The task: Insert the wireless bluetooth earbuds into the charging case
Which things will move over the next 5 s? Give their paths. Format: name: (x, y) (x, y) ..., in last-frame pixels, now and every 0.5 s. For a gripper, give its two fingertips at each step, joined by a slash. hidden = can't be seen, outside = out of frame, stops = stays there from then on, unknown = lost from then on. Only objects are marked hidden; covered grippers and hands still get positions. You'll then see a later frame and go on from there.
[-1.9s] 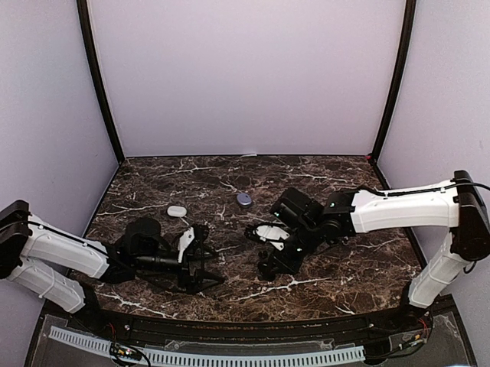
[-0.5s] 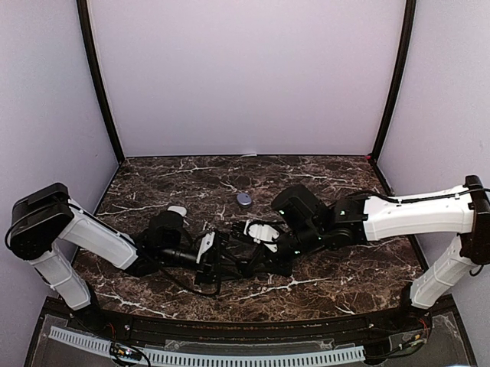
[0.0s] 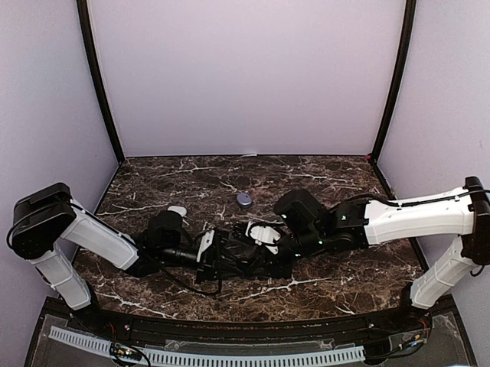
black charging case: (246, 267) (238, 257) (230, 243) (227, 244) (228, 252) (231, 256) (233, 257) stops
robot's left gripper: (243, 265)/(242, 273) (237, 258)/(236, 266) (229, 238)/(229, 245) (224, 249)/(226, 255) (225, 251)/(226, 257) (230, 256)/(230, 262) stops
robot's right gripper: (249, 272)/(252, 260) (256, 264)/(263, 246) (258, 244)/(271, 222) (259, 260)/(270, 236) (254, 268)/(260, 244) (244, 271)/(248, 248) (240, 269)/(244, 249) (245, 266)/(250, 246) (248, 260)/(254, 242) (251, 253)/(259, 235) (252, 255)/(258, 236)

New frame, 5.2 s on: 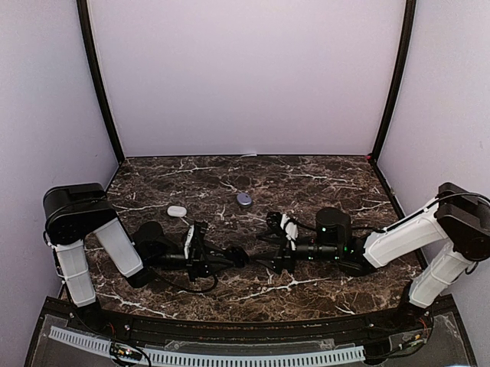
black charging case: (237, 256) (237, 255) (234, 250) (232, 246) (231, 244) stops
black earbud: (263, 255) (263, 255) (263, 255) (263, 255) (263, 255) (263, 255) (263, 255) (259, 254) (253, 250) stops
robot's left gripper: (233, 257)/(233, 264) (233, 256)/(233, 263) (231, 251)/(231, 257) (227, 247)/(228, 253) (226, 245)/(227, 251) stops
robot's right gripper: (251, 258)/(257, 237) (251, 260)/(257, 239) (254, 256)/(260, 236) (265, 243)/(274, 230) (272, 242)/(280, 235) (268, 247)/(275, 243) (266, 257)/(271, 256) (262, 254)/(264, 253) (254, 248)/(258, 246) (250, 246)/(255, 244) (249, 247)/(256, 244)

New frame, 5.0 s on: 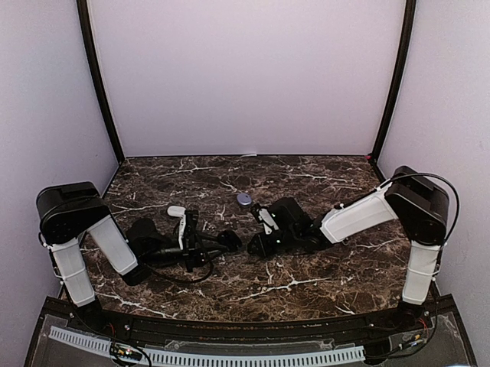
robot's right gripper: (249, 247)/(256, 244) (260, 252)/(264, 250) (271, 250)/(277, 247) (263, 258)/(270, 256) (261, 255)/(268, 254) (259, 254)/(266, 253) (257, 253)/(263, 252) (253, 254)/(257, 253) (253, 254)/(254, 254) (260, 249)/(261, 248) (261, 243)/(262, 243)

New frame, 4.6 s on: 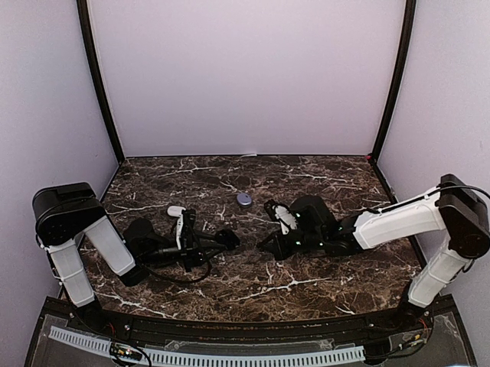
black charging case: (227, 239) (227, 241) (228, 245) (228, 247) (227, 249) (228, 250) (228, 251) (229, 251) (229, 251) (230, 248) (232, 242)
black earbud: (260, 245) (254, 245) (245, 251) (238, 252) (231, 253) (235, 249) (236, 251) (235, 254) (234, 254) (234, 251) (236, 246)
robot's left gripper: (222, 240)/(224, 246) (223, 242)/(224, 248) (224, 244)/(225, 251) (225, 248)/(225, 254) (225, 250)/(225, 257) (225, 253)/(225, 259) (225, 253)/(225, 260) (225, 254)/(225, 260) (225, 255)/(225, 261) (226, 252)/(226, 257) (228, 246)/(227, 250)
robot's right gripper: (262, 245)/(262, 245) (259, 244)/(259, 243) (249, 252)/(249, 251) (237, 254)/(237, 253) (232, 254)/(232, 253) (240, 246)/(240, 246) (240, 252)/(241, 251) (239, 256)/(239, 255) (236, 257)/(236, 256) (237, 255)/(237, 254) (238, 254)/(240, 250)

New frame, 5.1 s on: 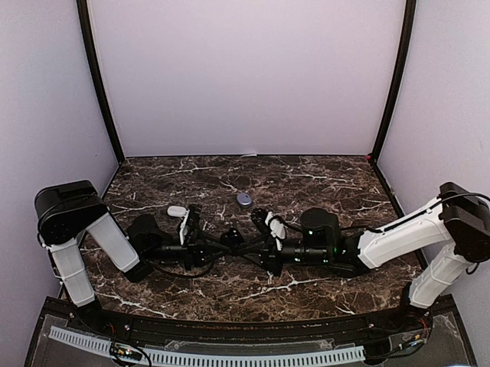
robot's right gripper: (239, 254)/(242, 248) (250, 252)/(252, 246) (243, 242)/(244, 241) (239, 243)/(239, 243) (240, 246)/(242, 242) (268, 233)/(271, 229) (322, 220)/(327, 219) (329, 222)/(334, 222) (327, 223)/(331, 222) (325, 224)/(330, 223) (322, 223)/(328, 222)

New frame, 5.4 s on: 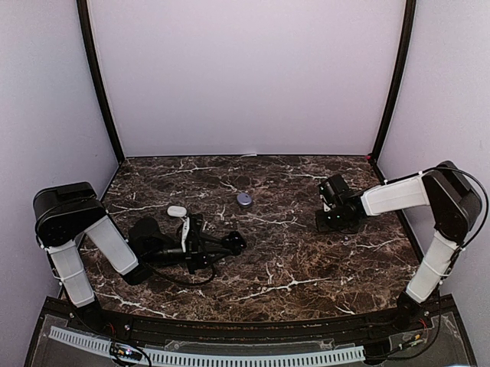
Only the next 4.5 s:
black earbud: (322, 226) (320, 226) (316, 225) (308, 237) (305, 251) stops
robot's right gripper: (321, 224)/(327, 223) (321, 222)/(324, 222) (318, 222)/(320, 222) (306, 242)/(307, 242) (304, 253)/(307, 252) (301, 252)/(311, 250) (305, 249)/(314, 247) (308, 247)/(313, 246) (306, 248)/(311, 247) (306, 249)/(307, 249)

